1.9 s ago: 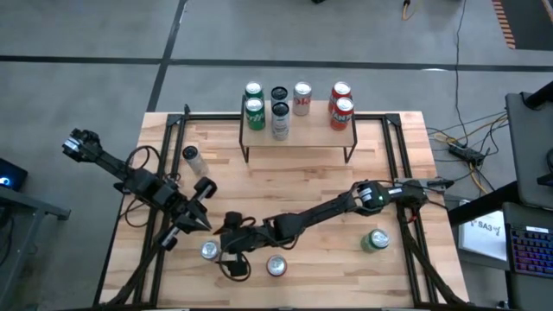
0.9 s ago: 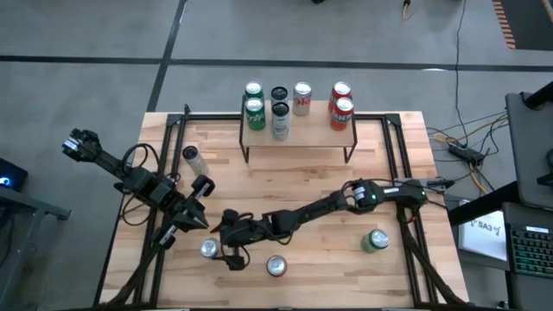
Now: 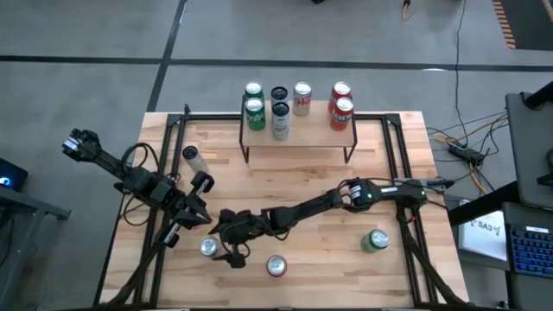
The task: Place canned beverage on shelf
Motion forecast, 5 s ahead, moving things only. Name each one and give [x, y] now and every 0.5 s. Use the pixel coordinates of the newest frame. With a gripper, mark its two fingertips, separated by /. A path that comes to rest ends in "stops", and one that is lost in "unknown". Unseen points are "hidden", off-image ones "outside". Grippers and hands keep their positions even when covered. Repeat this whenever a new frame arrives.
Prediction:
silver Diet Coke can: [213, 248] [213, 246] [213, 245] [213, 230] [240, 211] [269, 195] [291, 178] [299, 160] [302, 150] [305, 140] [306, 135]
robot's left gripper: [210, 222]/[210, 222] [211, 222]/[211, 222] [210, 222]/[210, 222] [191, 208]/[191, 208] [195, 210]/[195, 210] [240, 188]/[240, 188] [264, 175]/[264, 175] [264, 158]/[264, 158] [261, 160]/[261, 160] [259, 165]/[259, 165] [258, 163]/[258, 163]
robot's right gripper: [212, 258]/[208, 234] [209, 253]/[207, 234] [209, 251]/[206, 234] [207, 233]/[206, 214] [235, 216]/[236, 197] [271, 198]/[275, 181] [289, 184]/[292, 166] [300, 160]/[306, 145] [312, 145]/[319, 130] [309, 136]/[314, 121] [301, 136]/[307, 124]

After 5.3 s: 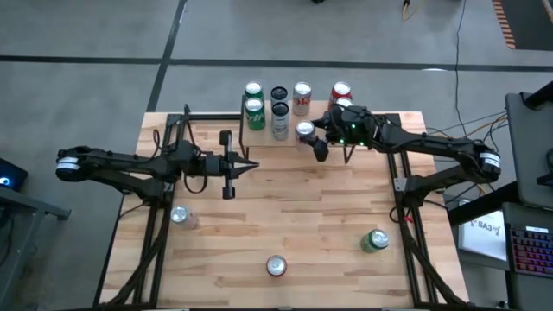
robot's right gripper: [300, 137]/[307, 124] [297, 138]/[303, 124] [297, 136]/[304, 123] [300, 133]/[307, 121] [302, 126]/[312, 115] [299, 125]/[309, 115] [299, 127]/[311, 115] [299, 122]/[311, 109] [299, 116]/[311, 102] [310, 128]/[317, 115] [312, 133]/[312, 133]

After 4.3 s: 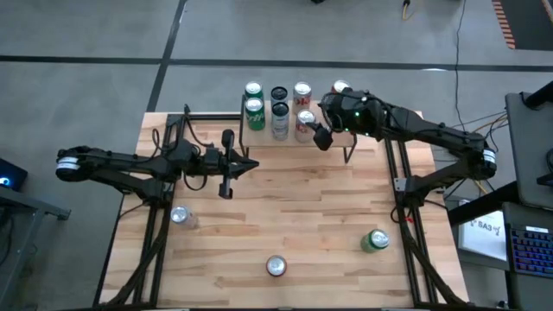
robot's right gripper: [307, 122]/[317, 106] [311, 132]/[312, 131] [312, 133]/[312, 133] [311, 134]/[311, 134] [310, 132]/[310, 132] [310, 132]/[310, 132] [311, 129]/[311, 129] [310, 128]/[310, 128] stops

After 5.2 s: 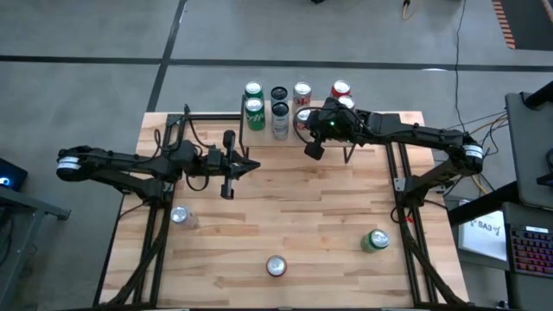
robot's right gripper: [305, 126]/[305, 126] [305, 125]/[305, 125] [307, 121]/[307, 121] [308, 120]/[308, 120] [308, 120]/[308, 120] [306, 118]/[306, 118] [307, 117]/[307, 117] [309, 118]/[309, 118] [309, 116]/[309, 116] [309, 116]/[309, 116] [315, 114]/[315, 114]

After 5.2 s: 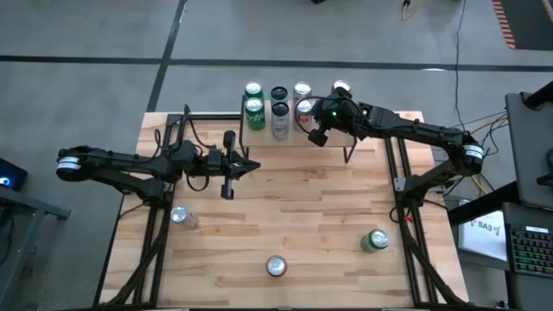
robot's left gripper: [260, 165]/[260, 165] [260, 165]/[260, 165] [260, 165]/[260, 165] [260, 165]/[260, 165] [260, 165]/[260, 165] [260, 165]/[260, 165] [260, 165]/[260, 165] [260, 165]/[260, 165] [260, 166]/[260, 166] [263, 170]/[263, 170] [242, 171]/[242, 171]
robot's right gripper: [314, 112]/[314, 112] [314, 113]/[314, 113] [313, 111]/[313, 111] [302, 120]/[302, 119] [305, 114]/[305, 114] [306, 113]/[306, 113] [307, 112]/[307, 112] [309, 111]/[309, 111] [310, 127]/[310, 127] [311, 151]/[311, 151] [327, 162]/[327, 162]

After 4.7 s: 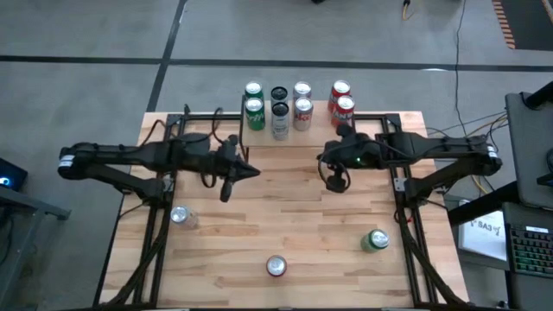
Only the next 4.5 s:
robot's left gripper: [260, 173]/[260, 173] [225, 167]/[225, 167] [200, 166]/[200, 166] [189, 151]/[189, 151] [188, 153]/[188, 153] [185, 147]/[188, 151] [182, 143]/[193, 154] [181, 147]/[192, 159] stops

